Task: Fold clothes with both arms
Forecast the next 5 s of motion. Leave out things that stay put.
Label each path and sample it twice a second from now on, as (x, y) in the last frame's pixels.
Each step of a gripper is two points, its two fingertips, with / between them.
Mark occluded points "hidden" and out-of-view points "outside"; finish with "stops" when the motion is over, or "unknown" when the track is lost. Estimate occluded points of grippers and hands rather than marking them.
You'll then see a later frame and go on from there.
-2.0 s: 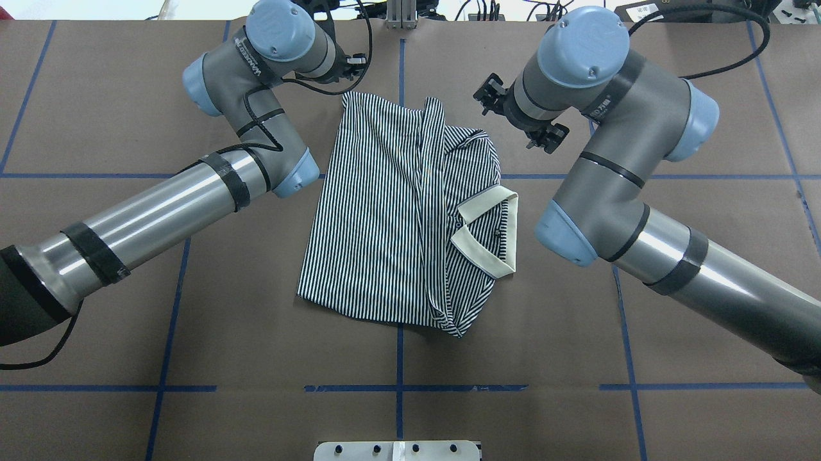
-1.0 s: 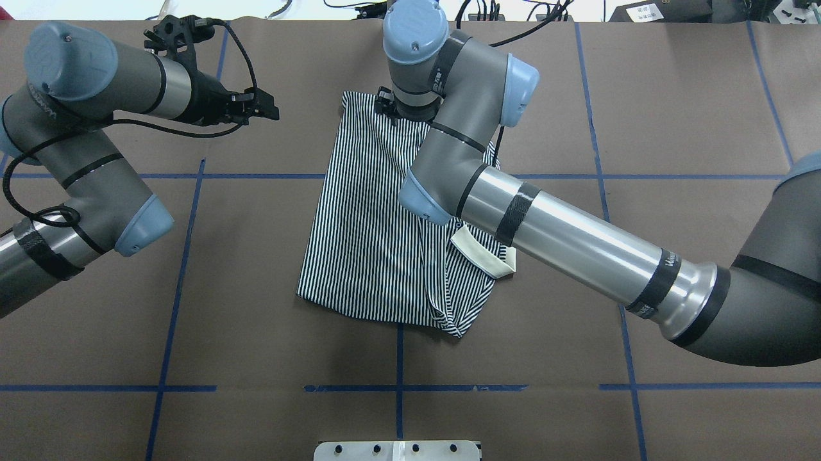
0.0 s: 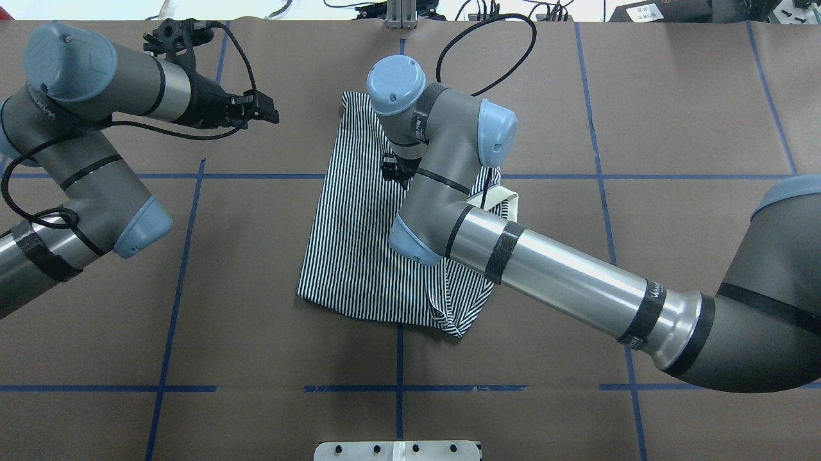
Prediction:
robot's right gripper: (408, 186)/(451, 188) (420, 191)/(463, 191) (482, 185)/(526, 181) (517, 174)/(564, 167) (487, 138)/(534, 133) (461, 127)/(506, 125) (450, 126)/(493, 124) (445, 127)/(488, 124) (461, 129)/(503, 123) (485, 113)/(527, 105) (462, 132)/(508, 133)

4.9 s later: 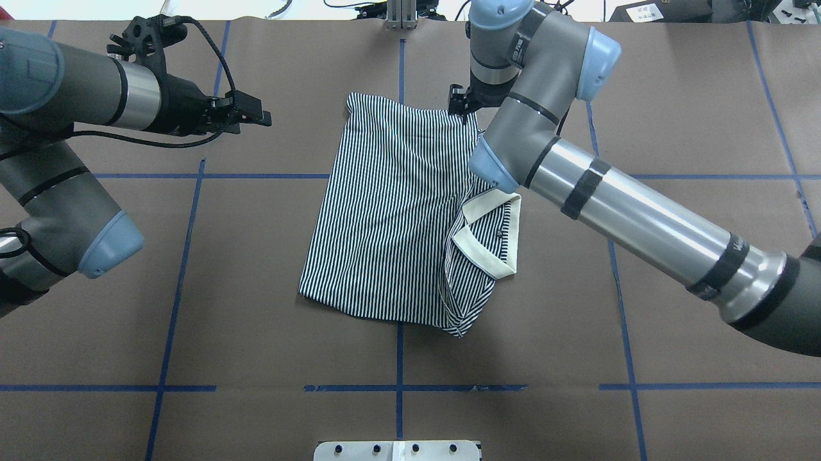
robot's right gripper: (467, 122)/(512, 121) (444, 200)/(492, 206) (423, 273)/(471, 282) (447, 297)/(495, 306) (488, 329)/(538, 339) (470, 321)/(509, 338) (453, 311)/(481, 337) (449, 311)/(474, 339) (453, 312)/(471, 333) (458, 317)/(459, 318) (457, 313)/(458, 314)

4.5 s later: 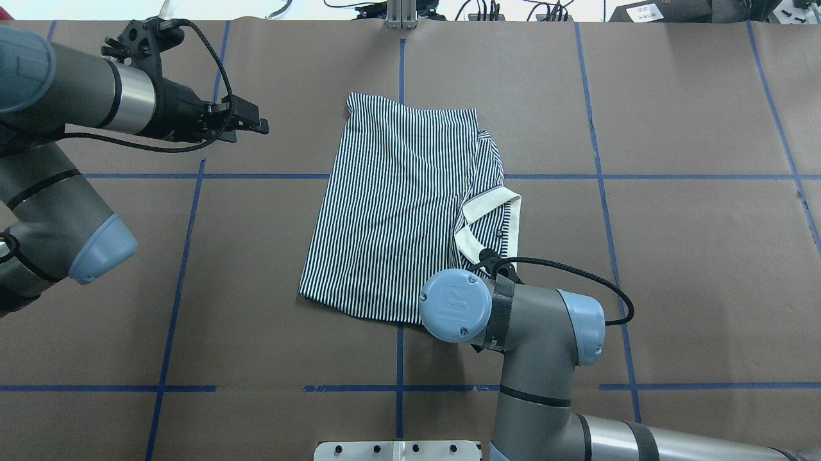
striped shirt with white collar: (405, 216) (407, 220) (408, 224) (409, 227) (409, 227) (409, 227) (410, 227) (408, 237) (401, 262) (398, 261) (397, 243)
robot's left gripper: (237, 135)/(267, 127) (240, 135)/(269, 125) (272, 175)/(301, 160) (300, 264)/(331, 251) (299, 294)/(328, 283) (301, 301)/(326, 292) (304, 305)/(324, 297) (317, 306)/(318, 306) (308, 342)/(309, 341) (321, 355)/(322, 355) (306, 266)/(307, 266)
robot's right gripper: (458, 317)/(459, 319) (457, 313)/(458, 314) (464, 322)/(465, 324) (465, 331)/(466, 332) (465, 331)/(466, 332) (464, 331)/(466, 332) (464, 331)/(465, 333) (466, 332)/(467, 334) (482, 358)/(483, 359) (483, 346)/(485, 347) (477, 252)/(479, 254)

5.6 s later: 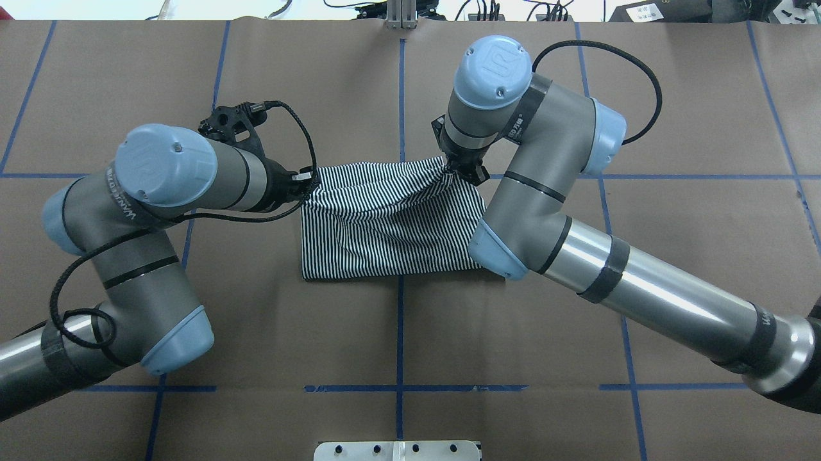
striped shirt with white collar: (396, 222) (395, 212) (394, 207) stops
robot's left gripper: (306, 193)/(307, 193) (298, 155)/(305, 152) (286, 125)/(310, 118) (340, 159)/(340, 158) (355, 187)/(355, 187) (332, 154)/(333, 154) (292, 107)/(292, 107) (238, 88)/(238, 88) (116, 72)/(116, 72) outside outside
robot's right gripper: (452, 167)/(453, 168) (447, 139)/(448, 141) (457, 104)/(480, 129) (478, 107)/(511, 139) (484, 110)/(518, 142) (489, 114)/(523, 146) (497, 118)/(532, 150) (544, 108)/(582, 139) (668, 105)/(713, 122) (816, 118)/outside outside

